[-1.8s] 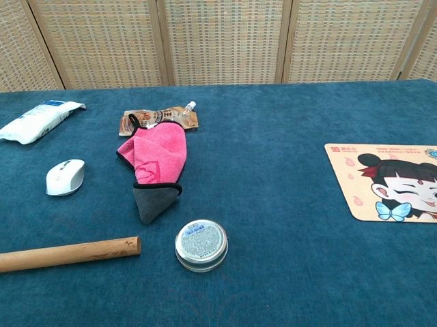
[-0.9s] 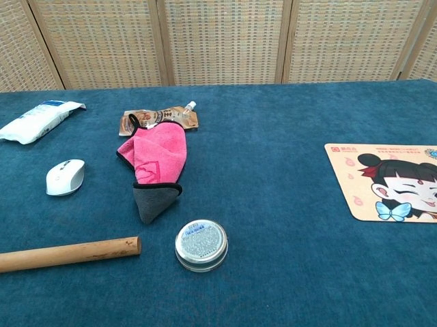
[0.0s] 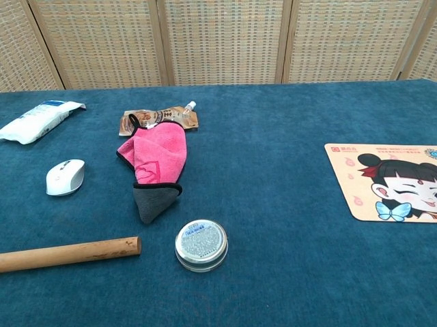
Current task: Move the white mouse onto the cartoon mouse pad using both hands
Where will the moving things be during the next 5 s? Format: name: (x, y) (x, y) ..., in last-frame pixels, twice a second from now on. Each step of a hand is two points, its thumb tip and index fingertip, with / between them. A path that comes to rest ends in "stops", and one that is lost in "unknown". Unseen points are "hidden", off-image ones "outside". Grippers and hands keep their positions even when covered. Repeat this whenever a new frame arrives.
white computer mouse: (66, 178) (66, 178) (66, 178) (66, 178) (66, 178) (63, 179) (63, 175) (82, 156) (126, 124) (195, 124) (252, 159)
left hand: outside (0, 151)/(48, 114) (13, 167)/(85, 130) (36, 176)/(101, 147) (38, 182)/(92, 159) (39, 188)/(83, 170) (44, 184)/(82, 166) (64, 165)/(101, 145) (109, 135)/(143, 113) (177, 134)/(212, 114) (233, 159)/(272, 146)

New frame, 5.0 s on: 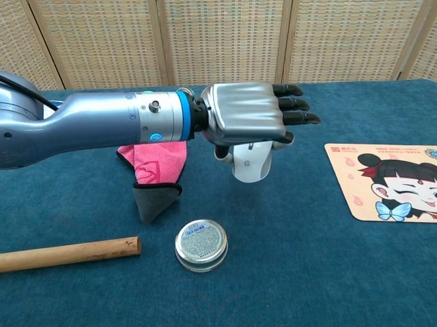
white computer mouse: (252, 159) (282, 189) (283, 200) (291, 200) stops
left hand: (233, 159)/(272, 146) (263, 184)/(305, 178) (266, 194)/(306, 192) (267, 182)/(340, 185) (235, 145)/(312, 103) outside outside outside outside outside outside
right hand: outside outside outside outside outside outside outside (436, 153)/(412, 92) (354, 191)/(305, 138) (324, 203)/(278, 156) (309, 210)/(266, 168)

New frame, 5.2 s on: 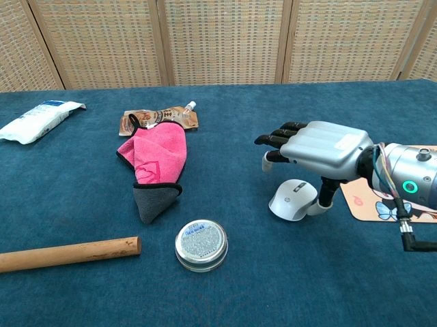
white computer mouse: (293, 200) (293, 200) (290, 200) (286, 199) (288, 185) (292, 181) (293, 169) (305, 148) (320, 131) (331, 123) (374, 125)
right hand: (307, 213)/(266, 171) (307, 218)/(270, 183) (301, 218)/(273, 188) (296, 217)/(271, 188) (300, 200)/(275, 172) (305, 196)/(280, 167) (308, 184)/(284, 155) (319, 161)/(296, 133) (334, 144)/(312, 116) (345, 136)/(324, 108) (388, 137)/(366, 111)

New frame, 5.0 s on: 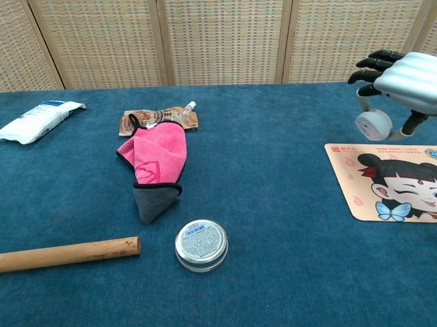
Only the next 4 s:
white computer mouse: (374, 125) (404, 142) (410, 144) (410, 144) (419, 151) (419, 172) stops
right hand: (388, 137)/(366, 111) (421, 155)/(394, 129) (429, 156)/(400, 130) (429, 155)/(400, 131) (436, 162)/(408, 138) (436, 168)/(414, 139) (436, 161)/(421, 129) (436, 138)/(432, 103) outside

